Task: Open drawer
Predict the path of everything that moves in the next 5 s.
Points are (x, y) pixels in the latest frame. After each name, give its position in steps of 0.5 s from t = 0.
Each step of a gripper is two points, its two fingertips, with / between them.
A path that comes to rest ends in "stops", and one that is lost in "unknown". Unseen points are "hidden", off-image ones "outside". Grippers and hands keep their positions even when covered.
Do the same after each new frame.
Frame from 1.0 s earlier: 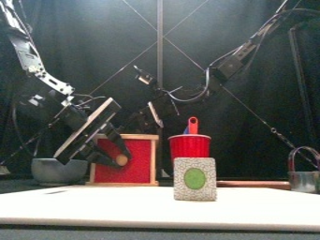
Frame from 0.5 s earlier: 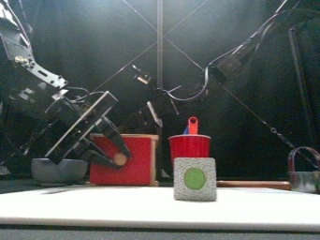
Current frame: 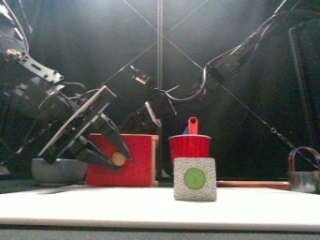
left gripper: (119, 170)/(130, 158) (112, 177)/(123, 165) (104, 183)/(116, 169) (105, 177)/(121, 160) (106, 172)/(125, 151) (111, 168)/(130, 148) (119, 168)/(134, 153) (125, 173)/(137, 161) (124, 172)/(137, 159) (122, 171)/(134, 157) (119, 176)/(132, 162)

